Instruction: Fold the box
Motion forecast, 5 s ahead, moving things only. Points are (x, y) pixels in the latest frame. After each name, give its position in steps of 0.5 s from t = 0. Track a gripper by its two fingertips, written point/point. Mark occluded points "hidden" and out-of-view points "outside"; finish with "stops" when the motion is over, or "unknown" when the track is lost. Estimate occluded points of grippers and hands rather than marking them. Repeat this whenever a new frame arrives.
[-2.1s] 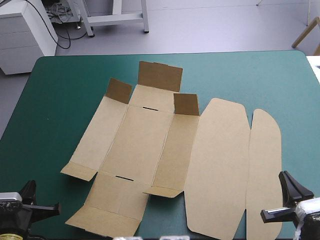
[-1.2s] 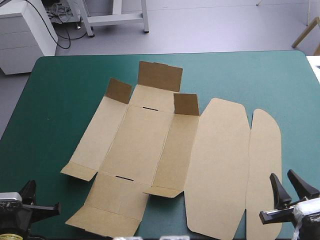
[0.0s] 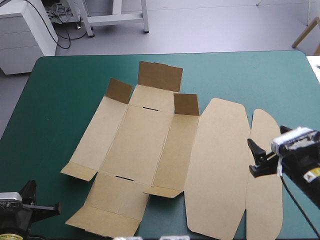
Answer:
brown cardboard box: (176, 161) (176, 161) (176, 161) (176, 161) (174, 160) (170, 159) (165, 158) (162, 158) stops
left gripper: (30, 181)/(34, 181) (30, 181)/(34, 181) (30, 181)/(34, 181) (30, 181)/(34, 181) (30, 181)/(34, 181) (30, 181)/(34, 181) (30, 181)/(34, 181) (30, 181)/(34, 181) (29, 181)/(35, 181) (20, 182)/(43, 180) (12, 181)/(49, 178)
right gripper: (249, 140)/(282, 127) (221, 128)/(243, 117) (193, 117)/(205, 108) (184, 113)/(188, 108) (181, 113)/(182, 109) (174, 112)/(175, 108) (167, 111)/(167, 108) (162, 113)/(161, 107) (160, 114)/(160, 103) (161, 103)/(169, 90) (171, 96)/(186, 83)

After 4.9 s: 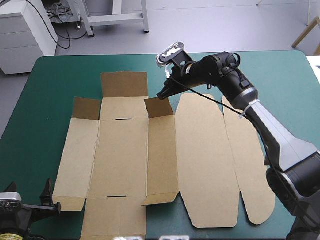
brown cardboard box: (161, 160) (161, 160) (161, 160) (161, 160) (161, 160) (161, 160) (166, 159) (172, 157) (177, 156) stops
left gripper: (14, 182)/(49, 179) (9, 175)/(47, 171) (4, 127)/(39, 124) (24, 117)/(50, 114) (45, 141)/(53, 132) (61, 167)/(71, 161) (73, 167)/(83, 161) (83, 162)/(94, 155) (94, 160)/(105, 154) (95, 165)/(106, 160) (99, 164)/(113, 159)
right gripper: (162, 94)/(175, 80) (194, 102)/(215, 91) (212, 130)/(240, 117) (225, 145)/(255, 131) (238, 160)/(269, 149) (245, 169)/(278, 163) (247, 170)/(279, 166) stops

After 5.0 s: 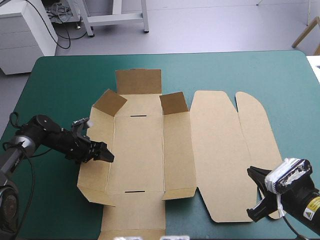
brown cardboard box: (177, 156) (180, 156) (177, 157) (170, 158) (146, 157) (158, 160) (164, 158) (167, 162) stops
left gripper: (98, 164)/(113, 159) (102, 159)/(110, 155) (99, 151)/(103, 150) (93, 142)/(95, 141) (121, 80)/(123, 76) (133, 75)/(133, 71) (144, 87)/(144, 83) (151, 108)/(151, 104) (155, 114)/(155, 110) stops
right gripper: (248, 170)/(280, 166) (248, 170)/(280, 166) (249, 170)/(280, 166) (249, 170)/(280, 166) (249, 170)/(280, 166) (249, 169)/(280, 165) (257, 165)/(288, 161) (265, 164)/(297, 160) (261, 165)/(294, 160) (251, 154)/(287, 148) (240, 116)/(275, 109)

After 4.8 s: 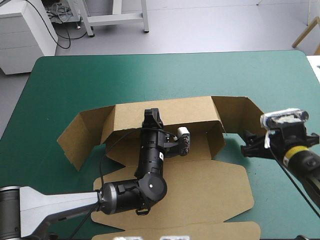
brown cardboard box: (166, 162) (166, 162) (166, 162) (164, 162) (162, 163) (161, 163) (161, 163) (160, 162) (157, 162) (158, 163) (161, 157)
left gripper: (154, 113)/(154, 109) (154, 113)/(154, 109) (154, 113)/(154, 109) (154, 113)/(154, 109) (154, 114)/(154, 110) (153, 114)/(153, 110) (153, 113)/(153, 109) (152, 113)/(152, 109) (150, 112)/(150, 108) (150, 119)/(149, 102) (151, 127)/(149, 98)
right gripper: (245, 131)/(282, 125) (230, 86)/(261, 79) (232, 90)/(237, 76) (235, 103)/(239, 89) (235, 116)/(238, 103) (225, 131)/(228, 123) (214, 144)/(215, 140) (203, 137)/(219, 129) (203, 132)/(215, 126) (206, 131)/(212, 128) (204, 122)/(210, 119)

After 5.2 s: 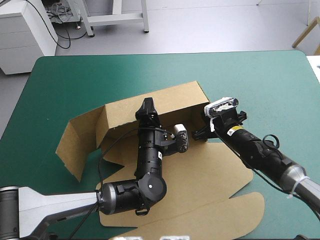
brown cardboard box: (161, 153) (168, 148) (174, 145) (174, 145) (174, 145) (174, 145) (168, 146) (180, 162) (180, 159) stops
left gripper: (151, 127)/(149, 98) (153, 119)/(152, 104) (157, 112)/(158, 108) (132, 90)/(132, 85) (89, 83)/(91, 79) (43, 120)/(50, 102) (43, 135)/(49, 113) stops
right gripper: (202, 115)/(208, 112) (210, 107)/(215, 105) (216, 102)/(221, 100) (216, 103)/(221, 101) (216, 103)/(221, 101) (216, 103)/(221, 101) (217, 96)/(223, 95) (224, 110)/(230, 109) (218, 110)/(225, 108) (213, 110)/(232, 107) (220, 104)/(241, 102)

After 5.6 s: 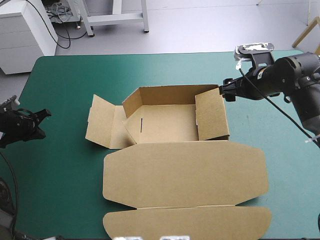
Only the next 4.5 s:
brown cardboard box: (180, 157) (180, 157) (180, 157) (180, 157) (182, 157) (186, 144) (183, 139) (180, 135) (172, 129) (174, 129)
left gripper: (45, 136)/(50, 113) (45, 136)/(50, 113) (45, 135)/(50, 112) (45, 134)/(50, 112) (44, 134)/(50, 112) (45, 132)/(52, 113) (57, 128)/(62, 114) (69, 124)/(71, 116) (74, 117)/(75, 112) (96, 105)/(97, 101)
right gripper: (229, 98)/(250, 95) (221, 108)/(244, 105) (211, 118)/(236, 116) (209, 122)/(229, 120) (219, 114)/(225, 113) (227, 95)/(233, 93) (225, 90)/(231, 88) (224, 85)/(230, 83) (219, 81)/(225, 79) (217, 80)/(223, 78)

